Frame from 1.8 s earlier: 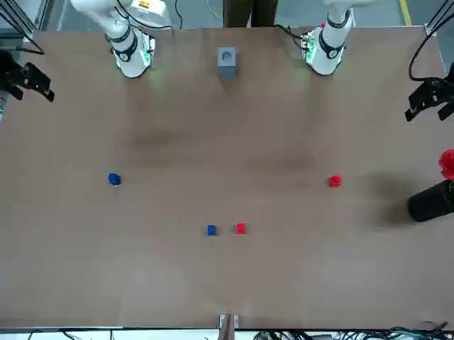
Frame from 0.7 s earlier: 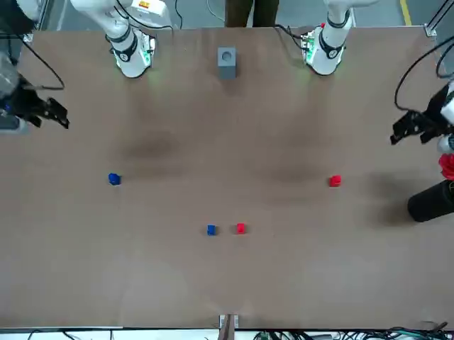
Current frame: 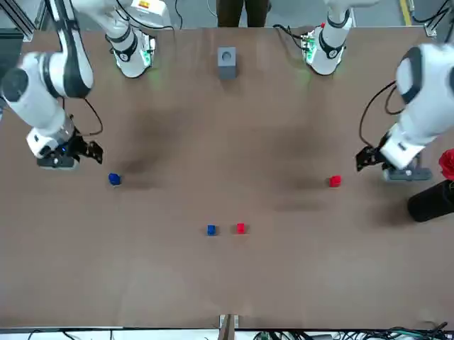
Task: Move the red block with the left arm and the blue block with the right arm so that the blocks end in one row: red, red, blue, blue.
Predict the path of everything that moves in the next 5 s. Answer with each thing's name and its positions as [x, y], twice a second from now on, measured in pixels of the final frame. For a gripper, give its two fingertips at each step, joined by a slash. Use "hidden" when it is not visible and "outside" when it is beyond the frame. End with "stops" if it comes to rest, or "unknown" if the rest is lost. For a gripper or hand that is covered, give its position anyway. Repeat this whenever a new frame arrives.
blue block: [114, 179] [114, 179] [114, 179] [115, 180] [115, 180] [114, 180] [114, 180] [114, 180] [117, 181] [120, 183] [126, 187]
red block: [335, 181] [335, 181] [336, 182] [337, 182] [338, 183] [337, 187] [330, 197] [319, 208] [309, 216] [298, 222] [286, 227]
left gripper: [101, 164]/[79, 162] [111, 175]/[94, 174] [116, 181]/[103, 181] [118, 181]/[108, 181] [118, 181]/[109, 181] [118, 181]/[109, 181] [118, 181]/[109, 181] [119, 181]/[109, 181] [121, 181]/[112, 182] [125, 183]/[115, 183] [131, 187]/[121, 187]
right gripper: [358, 171]/[380, 169] [341, 175]/[358, 175] [334, 179]/[347, 180] [334, 181]/[344, 182] [335, 182]/[344, 183] [333, 185]/[342, 187] [326, 195]/[335, 197] [316, 206]/[325, 208] [305, 214]/[314, 216] [293, 220]/[303, 222] [281, 224]/[291, 227]

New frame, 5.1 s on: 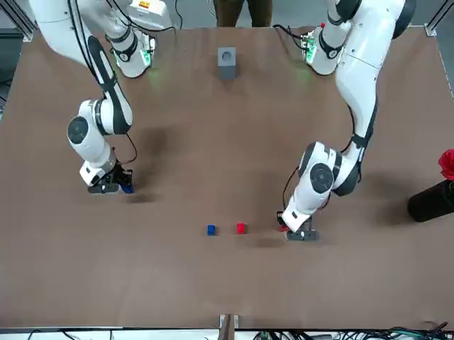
blue block: [128, 188] [137, 192] [146, 198] [155, 203] [166, 211] [173, 216] [177, 221] [178, 225] stops
red block: [284, 227] [279, 230] [276, 231] [274, 233] hidden hidden hidden [271, 242] stops
left gripper: [132, 188]/[122, 188] [141, 192]/[131, 193] [151, 197]/[140, 198] [160, 203]/[150, 203] [171, 211]/[161, 210] [178, 217]/[168, 216] [182, 222]/[172, 220] [184, 225]/[173, 224] [184, 227]/[174, 225] [185, 227]/[174, 225] [188, 228]/[172, 226]
right gripper: [279, 225]/[289, 227] [274, 227]/[284, 230] [271, 227]/[281, 231] [269, 230]/[279, 234] [267, 233]/[277, 236] [266, 236]/[276, 238] [264, 239]/[277, 241] [262, 235]/[279, 237] [307, 220]/[331, 221] [362, 186]/[392, 183] [389, 148]/[422, 146]

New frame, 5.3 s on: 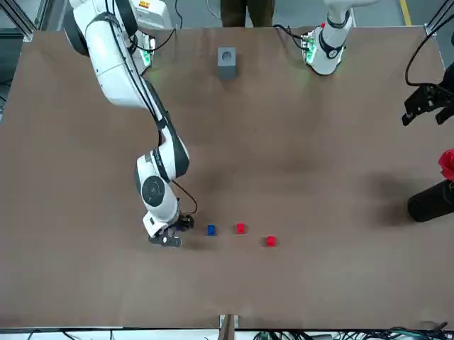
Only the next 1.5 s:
left gripper: [190, 229]/[171, 226] [161, 214]/[138, 210] [108, 172]/[81, 165] [64, 131]/[34, 126]
right gripper: [404, 125]/[439, 124] [395, 128]/[429, 127] stops

